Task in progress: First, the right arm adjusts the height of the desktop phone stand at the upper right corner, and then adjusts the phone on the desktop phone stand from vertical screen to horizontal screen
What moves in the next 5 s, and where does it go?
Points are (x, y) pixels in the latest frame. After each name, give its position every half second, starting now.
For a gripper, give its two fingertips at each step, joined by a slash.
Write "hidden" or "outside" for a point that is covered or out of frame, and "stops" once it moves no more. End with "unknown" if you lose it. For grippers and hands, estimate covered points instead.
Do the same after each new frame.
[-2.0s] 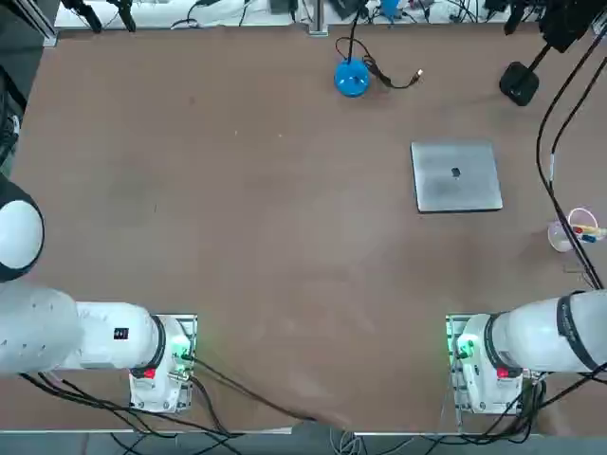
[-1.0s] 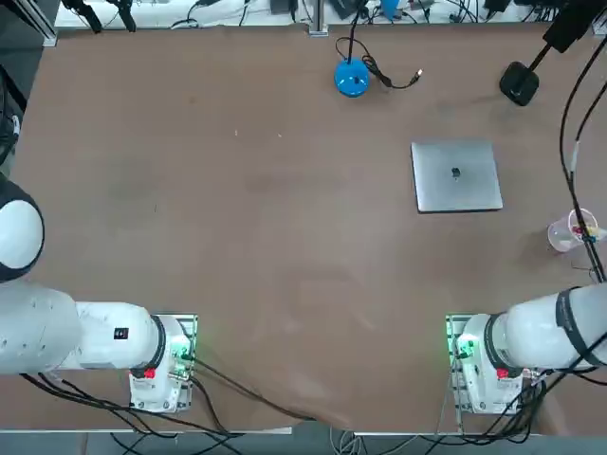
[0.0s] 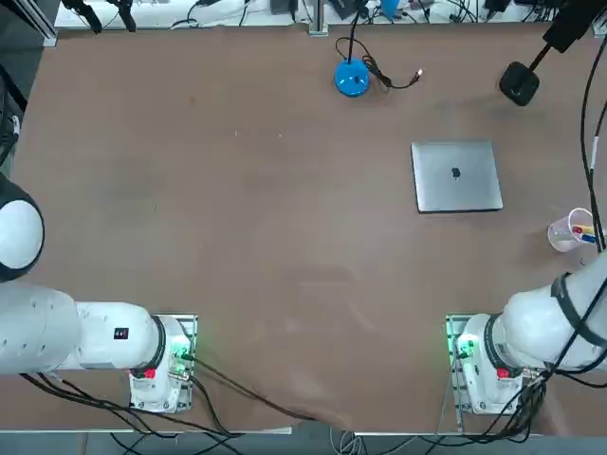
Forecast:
black smartphone: (572, 23) (572, 23) (572, 23) (572, 23) (572, 23) (572, 23) (573, 24) (568, 25) (562, 31) (555, 41) (551, 47)
right gripper: (555, 9)/(591, 19) (555, 11)/(589, 22) (554, 13)/(588, 25) (555, 14)/(587, 26) (558, 16)/(584, 27) (561, 17)/(583, 28) (561, 17)/(583, 28) (556, 19)/(578, 31) (549, 26)/(571, 38) (543, 35)/(564, 46) (539, 40)/(561, 52)

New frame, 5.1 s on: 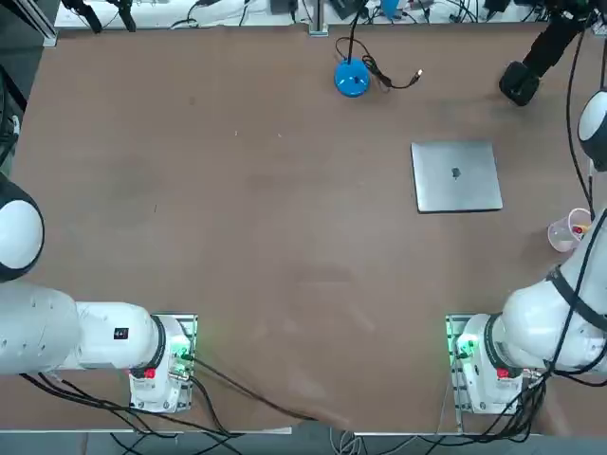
right gripper: (539, 42)/(561, 53) (538, 43)/(560, 55) (537, 45)/(559, 56) (539, 38)/(566, 49) (547, 23)/(581, 31) (561, 3)/(595, 11) outside outside (538, 29)/(570, 36) (518, 58)/(548, 64) (503, 72)/(528, 83)

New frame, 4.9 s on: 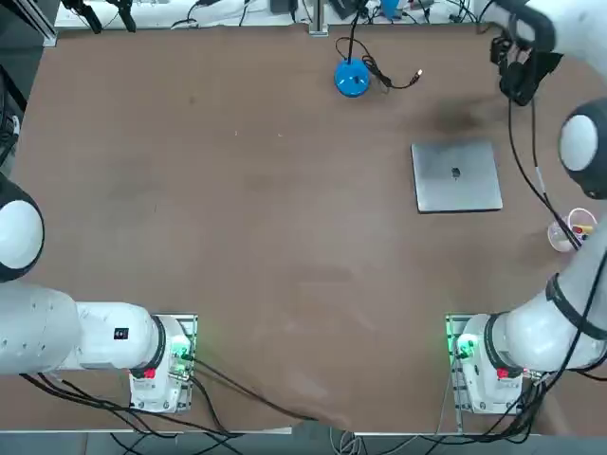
right gripper: (503, 73)/(527, 83) (503, 68)/(530, 81) (514, 56)/(545, 68) (523, 50)/(555, 63) (528, 48)/(561, 62) (532, 47)/(562, 62) (534, 48)/(561, 61) stops

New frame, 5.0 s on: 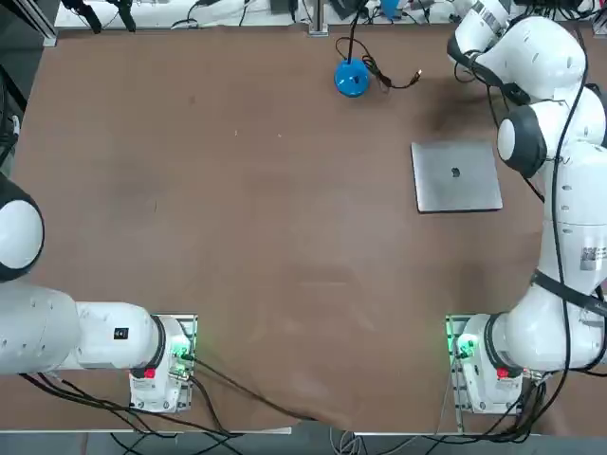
right gripper: (538, 49)/(557, 63) (540, 49)/(553, 66) (544, 50)/(548, 69) (548, 50)/(543, 71) (551, 51)/(541, 73) (551, 51)/(541, 73) (553, 48)/(540, 73) (555, 44)/(540, 74) (557, 41)/(540, 74) (559, 36)/(542, 69) (561, 30)/(544, 63)

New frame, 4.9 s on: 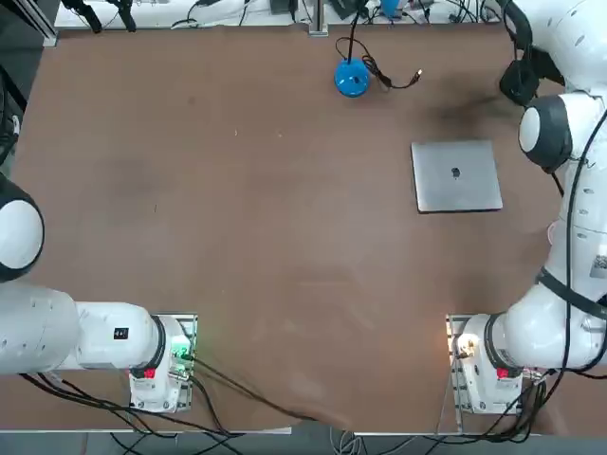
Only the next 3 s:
right gripper: (561, 31)/(543, 64) (561, 27)/(544, 60) (561, 22)/(543, 54) (556, 14)/(539, 43) (550, 6)/(530, 27) outside (560, 8)/(525, 12)

